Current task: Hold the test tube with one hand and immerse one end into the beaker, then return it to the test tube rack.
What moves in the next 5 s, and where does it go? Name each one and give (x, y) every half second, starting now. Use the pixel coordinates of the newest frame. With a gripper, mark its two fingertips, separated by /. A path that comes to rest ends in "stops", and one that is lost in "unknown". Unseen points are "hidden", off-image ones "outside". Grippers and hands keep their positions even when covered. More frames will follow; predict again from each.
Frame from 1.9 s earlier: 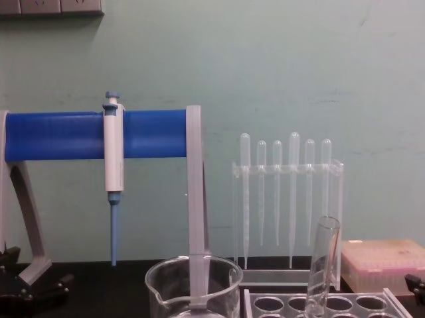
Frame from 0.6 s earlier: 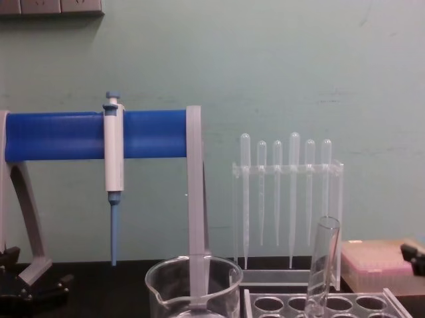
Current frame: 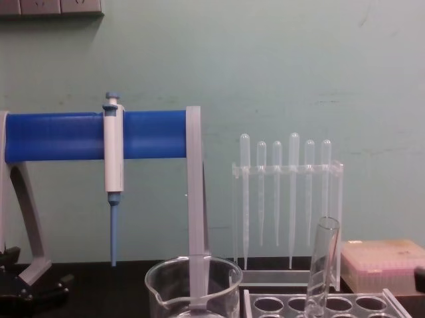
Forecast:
glass test tube: (317, 299) (317, 299) (317, 299) (317, 299) (317, 299) (317, 299) (317, 297) (315, 269) (313, 202) (319, 170) (319, 171)
robot's right gripper: (419, 280)/outside (362, 315)/(405, 267) (301, 285)/(347, 246) (279, 282)/(327, 247) (281, 280)/(324, 249) (292, 271)/(313, 255) (299, 267)/(311, 259) (294, 238)/(304, 230) (293, 169)/(301, 162) (300, 137)/(308, 132) (300, 138)/(308, 133)

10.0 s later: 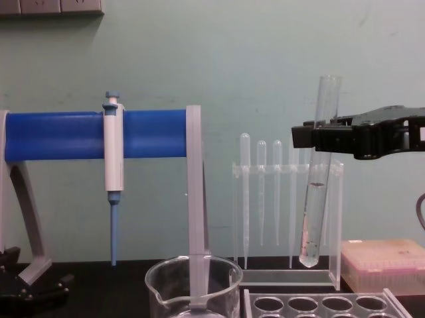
glass test tube: (319, 172) (319, 172) (319, 172) (302, 177) (260, 189) (217, 202) (199, 232) (198, 266) (200, 278) (201, 285) (202, 285)
robot's right gripper: (300, 139)/(308, 134) (299, 139)/(308, 134) (300, 139)/(308, 134) (300, 139)/(308, 134) (228, 86)/(238, 83) (178, 135)/(188, 132) (184, 204)/(193, 199) (177, 237)/(186, 231) (180, 250)/(189, 243) (181, 261)/(191, 253) (182, 260)/(191, 252)

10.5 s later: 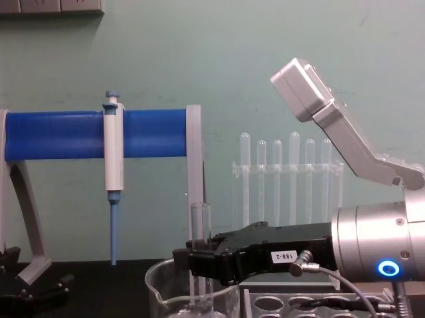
glass test tube: (201, 284) (201, 284) (201, 284) (200, 280) (197, 261) (195, 189) (238, 116) (265, 152) (293, 188) (321, 225) (321, 244)
robot's right gripper: (182, 259)/(191, 252) (182, 259)/(191, 252) (182, 259)/(191, 252) (182, 259)/(191, 252) (176, 236)/(185, 228) (175, 159)/(184, 153) (216, 82)/(225, 78) (297, 121)/(304, 116) (306, 167)/(314, 162) (300, 194)/(308, 188) (304, 213)/(312, 206)

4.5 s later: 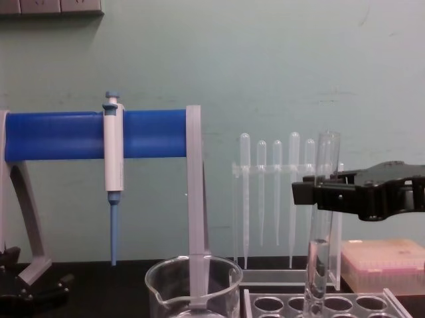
glass test tube: (321, 225) (321, 244) (321, 264) (319, 272) (318, 280) (314, 286) (310, 290) (305, 294) stops
robot's right gripper: (300, 194)/(308, 188) (304, 213)/(312, 206) (302, 237)/(310, 230) (298, 252)/(306, 244) (295, 259)/(303, 251) (293, 261)/(305, 249) (279, 235)/(308, 210) (298, 151)/(340, 131) (384, 203)/outside (412, 248)/outside (412, 248)/outside

